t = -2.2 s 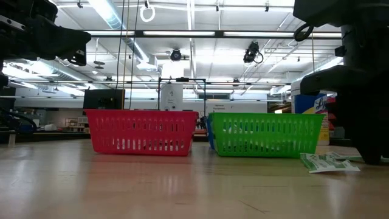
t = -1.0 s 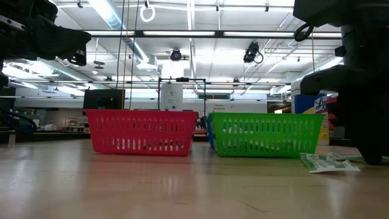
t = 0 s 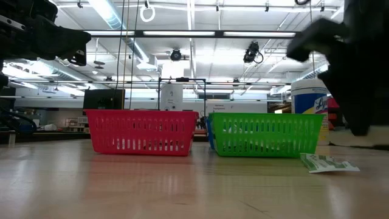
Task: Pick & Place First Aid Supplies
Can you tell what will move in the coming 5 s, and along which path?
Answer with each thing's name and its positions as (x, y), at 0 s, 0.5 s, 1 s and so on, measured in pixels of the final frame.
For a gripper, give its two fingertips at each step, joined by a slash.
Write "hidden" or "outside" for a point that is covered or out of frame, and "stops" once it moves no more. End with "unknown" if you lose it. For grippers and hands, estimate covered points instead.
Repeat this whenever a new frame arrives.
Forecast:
green and white flat packet: (365, 136) (325, 68) (276, 50) (244, 77) (254, 89) (259, 105) (258, 127) (258, 131) stops
robot's right gripper: (381, 141)/(360, 136) (338, 69)/(314, 58) (280, 57)/(262, 50) (243, 76)/(235, 74) (257, 87)/(250, 88) (263, 94)/(252, 96) (276, 91)/(251, 93) (377, 66)/(303, 62) outside/(309, 42) (379, 101)/(303, 103) (371, 155)/(299, 149)

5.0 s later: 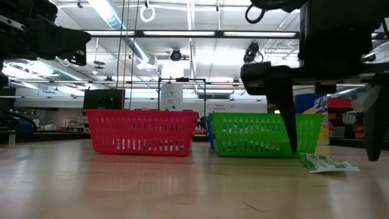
green and white flat packet: (327, 164) (332, 164) (339, 165) (348, 166) (348, 151) (343, 124) (329, 100) (280, 87) (244, 80) (262, 111) (261, 127)
robot's right gripper: (371, 155)/(299, 149) (371, 169)/(300, 162) (362, 169)/(313, 165) (357, 169)/(316, 165) (351, 168)/(319, 165) (342, 152)/(310, 149) (331, 87)/(297, 85) (246, 45)/(231, 45) (247, 81)/(240, 83) (270, 108)/(259, 109) (275, 103)/(259, 108)

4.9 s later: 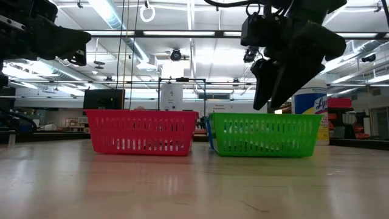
robot's right gripper: (273, 106)/(258, 109) (261, 59)/(248, 72) (248, 67)/(246, 71) (252, 75)/(252, 75) (271, 83)/(271, 83) (285, 88)/(285, 88) (294, 85)/(294, 85) (301, 82)/(301, 82) (303, 69)/(303, 69) (306, 55)/(306, 55) (306, 55)/(306, 55)

